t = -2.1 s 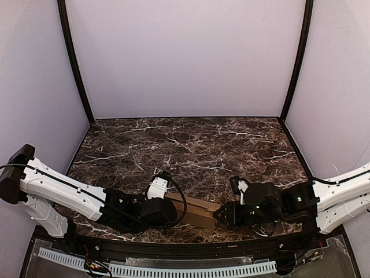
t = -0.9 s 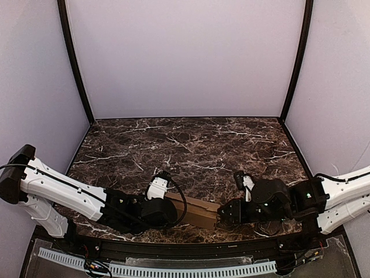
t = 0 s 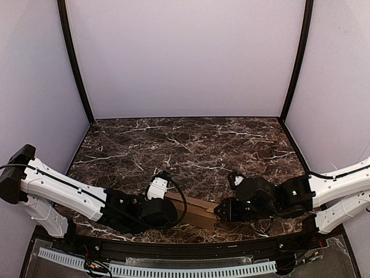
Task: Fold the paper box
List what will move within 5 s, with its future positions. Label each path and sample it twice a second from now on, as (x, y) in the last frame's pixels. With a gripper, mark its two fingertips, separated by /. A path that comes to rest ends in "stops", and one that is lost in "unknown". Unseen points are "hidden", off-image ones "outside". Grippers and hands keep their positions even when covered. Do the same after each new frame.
brown cardboard box: (191, 211) (191, 211) (188, 210) (184, 211) (181, 213) (181, 213) (180, 214) (179, 215) (174, 215) (175, 214) (177, 215)
robot's left gripper: (165, 198)/(166, 199) (165, 198)/(166, 199) (162, 197)/(163, 198) (156, 197)/(162, 200) (154, 206)/(159, 209) (156, 205)/(160, 209) (145, 203)/(150, 208) (165, 197)/(165, 197) (162, 222)/(162, 222) (160, 223)/(161, 223) (159, 220)/(159, 220)
robot's right gripper: (215, 210)/(221, 210) (214, 210)/(218, 210) (213, 211)/(213, 211) (207, 215)/(207, 215) (209, 215)/(209, 215) (210, 213)/(210, 213) (208, 212)/(209, 212) (208, 212)/(208, 212) (202, 211)/(202, 211) (198, 211)/(205, 210) (201, 202)/(212, 199)

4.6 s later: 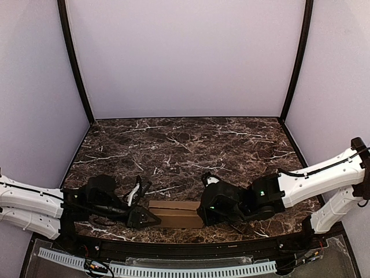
brown cardboard box: (176, 214) (178, 215) (180, 215) (180, 216) (178, 218) (178, 217) (180, 218) (179, 217) (177, 218) (177, 211) (178, 202)
robot's left gripper: (160, 221)/(160, 221) (159, 220)/(160, 220) (167, 204)/(167, 204) (169, 214)/(169, 214) (163, 215)/(163, 215) (164, 215)/(164, 215) (166, 214)/(166, 214) (165, 209)/(166, 210) (164, 186)/(165, 186) (167, 193)/(167, 193) (169, 192)/(169, 192)
robot's right gripper: (198, 211)/(207, 209) (200, 201)/(211, 197) (189, 194)/(189, 194) (185, 207)/(186, 206) (186, 200)/(186, 200) (200, 208)/(200, 208) (200, 210)/(200, 210) (200, 202)/(205, 197) (194, 232)/(194, 232) (193, 218)/(193, 218) (195, 198)/(195, 198)

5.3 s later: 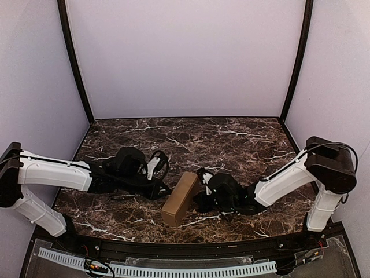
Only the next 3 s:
brown cardboard box: (180, 199) (184, 196) (187, 196) (190, 199) stops
robot's left gripper: (170, 192)/(171, 192) (176, 192)/(177, 193) (179, 196)/(179, 196) (176, 190)/(177, 191) (151, 157)/(172, 162) (114, 140)/(136, 141) (94, 150)/(115, 152)
robot's right gripper: (194, 199)/(194, 199) (184, 202)/(185, 202) (196, 201)/(196, 201) (212, 195)/(217, 194) (219, 166)/(241, 161) (258, 129)/(278, 133) (266, 141)/(286, 144)

